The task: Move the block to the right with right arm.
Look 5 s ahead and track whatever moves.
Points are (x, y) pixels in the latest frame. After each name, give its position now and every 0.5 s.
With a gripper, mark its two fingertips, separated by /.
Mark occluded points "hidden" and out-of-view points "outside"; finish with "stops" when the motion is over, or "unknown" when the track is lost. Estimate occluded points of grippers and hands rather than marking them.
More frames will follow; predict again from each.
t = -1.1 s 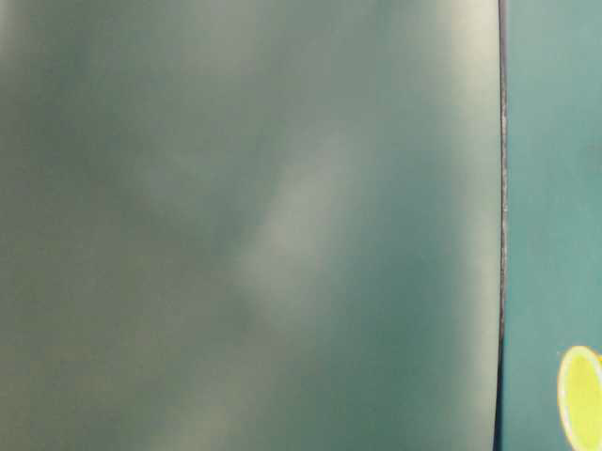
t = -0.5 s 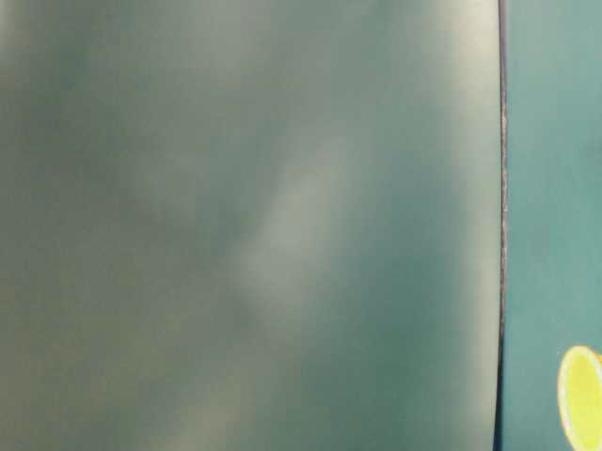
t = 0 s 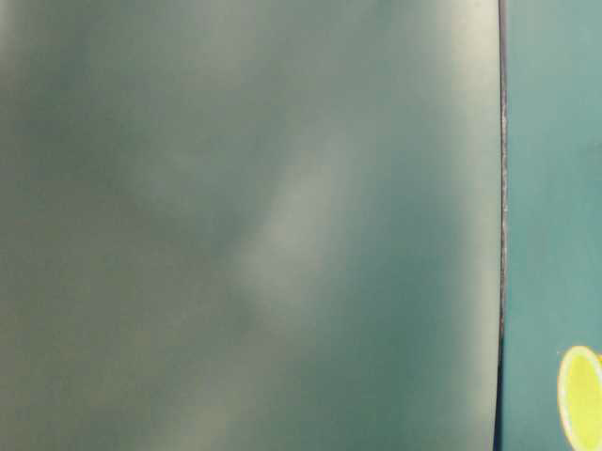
orange block: hidden hidden hidden hidden hidden hidden hidden (537, 81) (498, 47) (448, 4) hidden
black robot gripper: outside outside outside (546, 122)/(574, 114) outside outside outside (530, 109)/(552, 100) (489, 67)/(512, 57) (438, 14)/(461, 2) outside

